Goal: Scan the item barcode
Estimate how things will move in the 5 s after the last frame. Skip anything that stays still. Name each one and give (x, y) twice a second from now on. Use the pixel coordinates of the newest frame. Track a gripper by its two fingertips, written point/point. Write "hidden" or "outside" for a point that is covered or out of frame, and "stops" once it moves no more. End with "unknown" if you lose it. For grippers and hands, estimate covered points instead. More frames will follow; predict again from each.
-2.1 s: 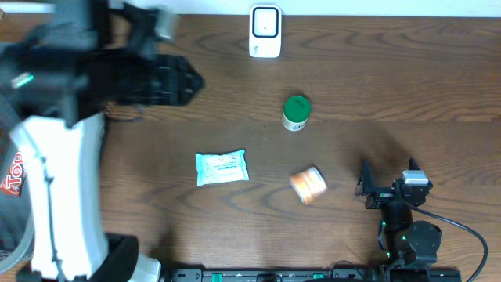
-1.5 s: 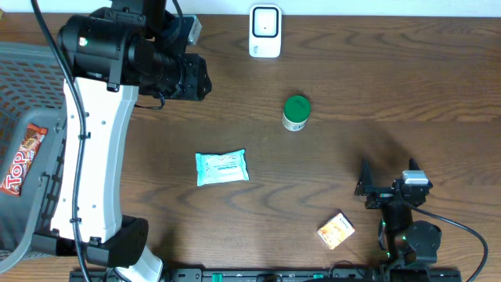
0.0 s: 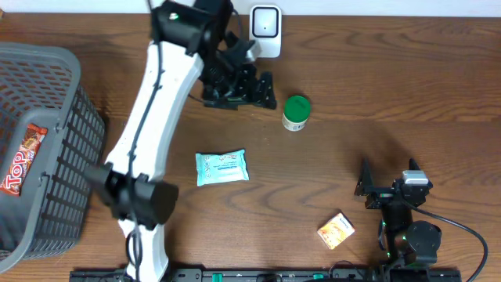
small orange packet: (336, 230) (336, 230) (336, 230) (336, 230) (336, 230) (336, 230) (336, 230) (337, 227) (309, 191) (273, 162) (255, 144)
robot's left gripper: (238, 109)/(274, 108) (266, 155)/(299, 152) (291, 192)/(325, 181) (307, 214)/(342, 199) (314, 230)/(346, 209) (316, 229)/(346, 208) (318, 238)/(349, 218) (328, 230)/(343, 220) (302, 195)/(314, 187) (249, 150)/(267, 144) (212, 68)/(253, 63)

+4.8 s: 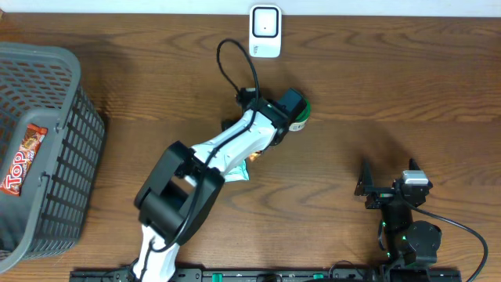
red TOP candy bar: (23, 159) (23, 159) (23, 159) (23, 159) (23, 159) (23, 159) (24, 159) (55, 145) (106, 120) (173, 105) (251, 148)
robot's left gripper: (222, 127)/(254, 122) (2, 37)/outside outside outside/(18, 118) (4, 143)/(44, 133) (13, 142)/(41, 136) (25, 144)/(27, 143) outside (12, 85)/(14, 84) (175, 85)/(177, 85) (269, 128)/(270, 128)

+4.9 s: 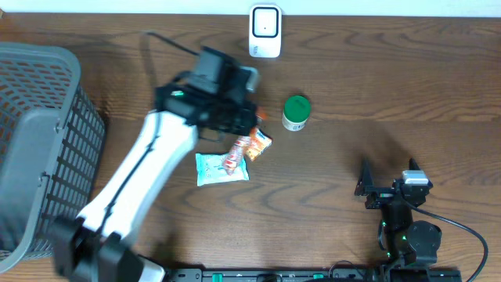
red TOP candy bar: (243, 143) (280, 168) (281, 170) stops
robot's left gripper: (255, 122)/(257, 122) (292, 153)/(294, 154) (291, 125)/(307, 133) (255, 113)/(257, 113) (277, 141)/(279, 140) (279, 143)/(279, 142) (256, 129)/(258, 128) (257, 62)/(258, 61) outside outside outside

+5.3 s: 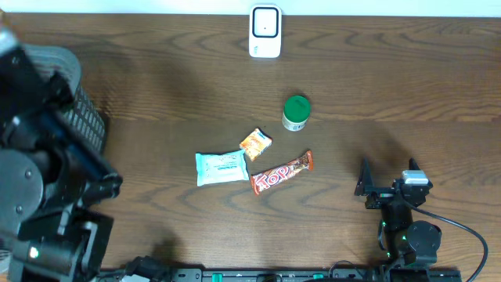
red TOP candy bar: (282, 172) (282, 172) (282, 172) (282, 172) (282, 172) (282, 172) (280, 175) (271, 185) (266, 190) stops
robot's right gripper: (364, 159)/(407, 159) (363, 158)/(405, 157) (320, 190)/(341, 172) (311, 190)/(327, 184) (308, 170)/(327, 169) (304, 158)/(323, 154) (289, 168)/(306, 158) (293, 173)/(299, 169) (296, 170)/(296, 170) (286, 173)/(311, 166) (276, 188)/(276, 188)

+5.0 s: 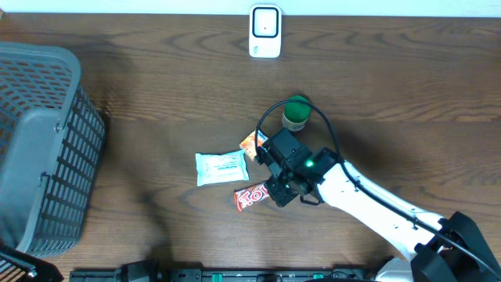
red TOP candy bar: (266, 190) (266, 190) (266, 190) (266, 190) (265, 192) (259, 193) (235, 192) (208, 134) (201, 97) (192, 120) (179, 150)
robot's right gripper: (276, 188)/(276, 188) (295, 191)/(295, 191) (282, 187)/(282, 187) (260, 198)/(280, 174) (253, 217)/(266, 185) (261, 195)/(261, 195) (232, 195)/(232, 195) (202, 127)/(202, 127) (200, 98)/(200, 98) (194, 125)/(194, 125) (177, 153)/(177, 152)

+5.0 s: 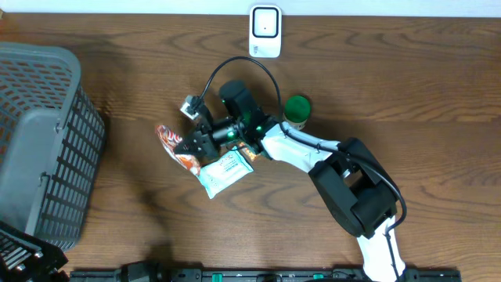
red TOP candy bar: (179, 150) (191, 180) (231, 190) (234, 205) (234, 207) (234, 207) (233, 207) (231, 208) (222, 203) (227, 177) (234, 168)
light teal wipes pack: (224, 172) (224, 172) (221, 172) (220, 167) (223, 161) (223, 161) (223, 161) (223, 161) (223, 161) stops
robot's right gripper: (177, 153)/(177, 152) (191, 184)/(191, 184) (226, 190)/(226, 190) (227, 177)/(235, 178) (239, 172)/(263, 168) (244, 226)/(273, 200) (232, 242)/(256, 211) (244, 231)/(247, 226) (217, 226)/(217, 226) (238, 192)/(238, 192) (254, 174)/(254, 174)

